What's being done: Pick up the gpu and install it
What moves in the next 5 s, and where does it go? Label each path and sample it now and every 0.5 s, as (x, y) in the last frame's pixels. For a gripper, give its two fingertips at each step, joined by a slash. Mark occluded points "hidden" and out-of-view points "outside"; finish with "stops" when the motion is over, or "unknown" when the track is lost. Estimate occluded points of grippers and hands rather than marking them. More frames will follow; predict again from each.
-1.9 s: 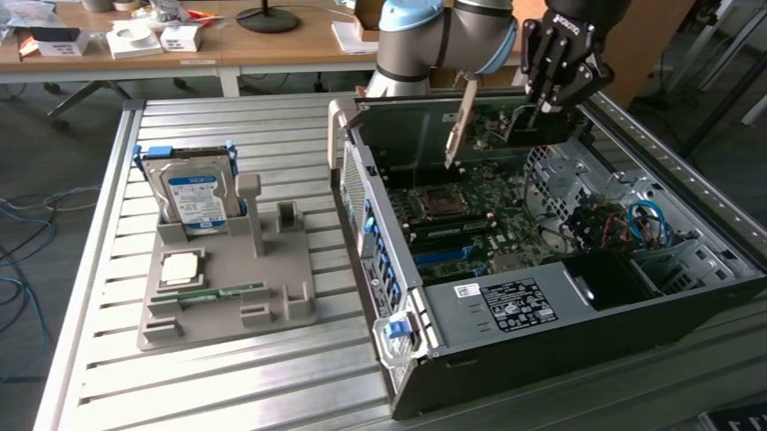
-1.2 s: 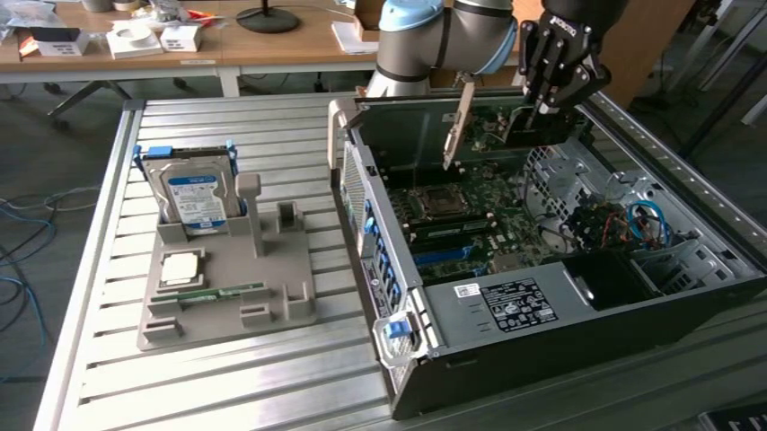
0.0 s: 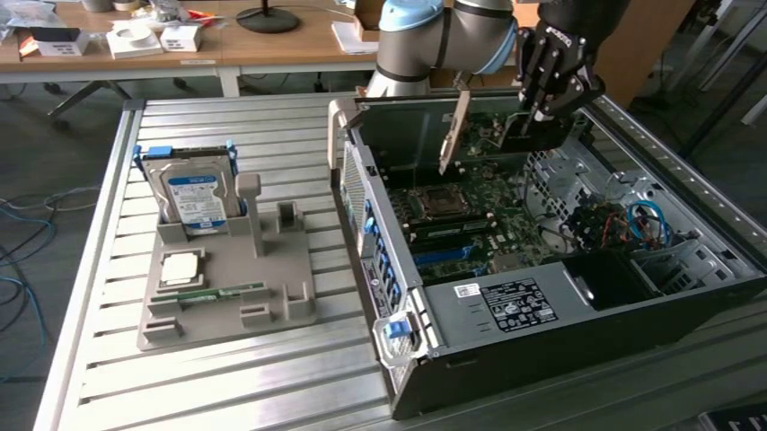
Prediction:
graphics card: (507, 132) (507, 139) (506, 144) (506, 150) (505, 153) (504, 153) (501, 154) (499, 156) (500, 160) (500, 164) (499, 170)
gripper: (524, 122)/(530, 130) (524, 128)/(530, 136) (524, 134)/(530, 143) (523, 140)/(529, 148) (522, 143)/(528, 152) (521, 143)/(527, 152) (518, 144)/(524, 153) (517, 146)/(523, 155) (520, 151)/(526, 160) (520, 156)/(526, 165) (517, 162)/(523, 171)

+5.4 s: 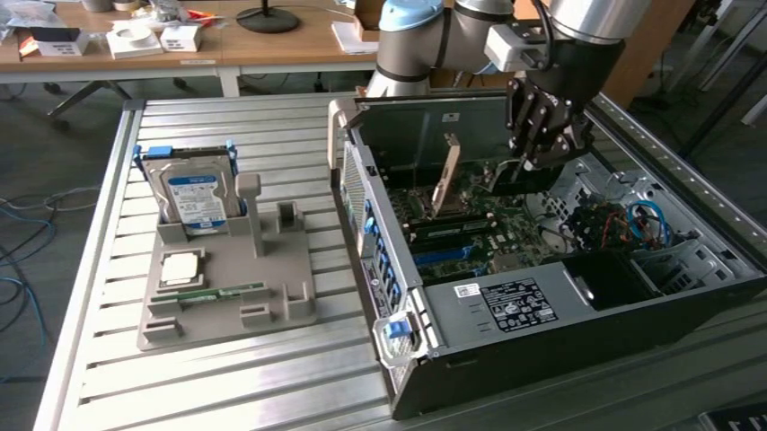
graphics card: (497, 175) (497, 177) (494, 178) (489, 180) (484, 189) (482, 193) (480, 196) (477, 200) (475, 204) stops
gripper: (515, 167)/(521, 176) (513, 172)/(519, 181) (512, 172)/(518, 181) (508, 172)/(513, 181) (500, 183)/(506, 192) (500, 184)/(505, 193) (498, 187)/(504, 196) (496, 192)/(502, 201) (494, 196)/(500, 205) stops

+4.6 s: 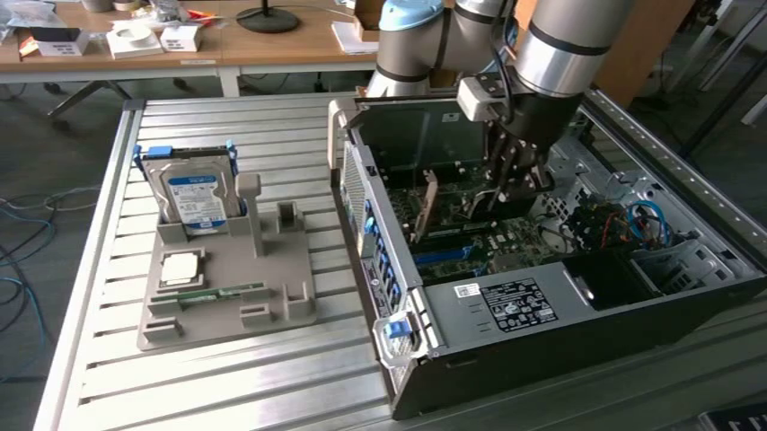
graphics card: (472, 207) (471, 209) (469, 211) (467, 213) (465, 215) (462, 217) (460, 219) (459, 221) (458, 223) stops
gripper: (492, 198)/(497, 207) (490, 201)/(495, 210) (488, 204)/(493, 213) (487, 204)/(492, 213) (483, 205)/(488, 214) (481, 207)/(486, 216) (479, 210)/(484, 219) stops

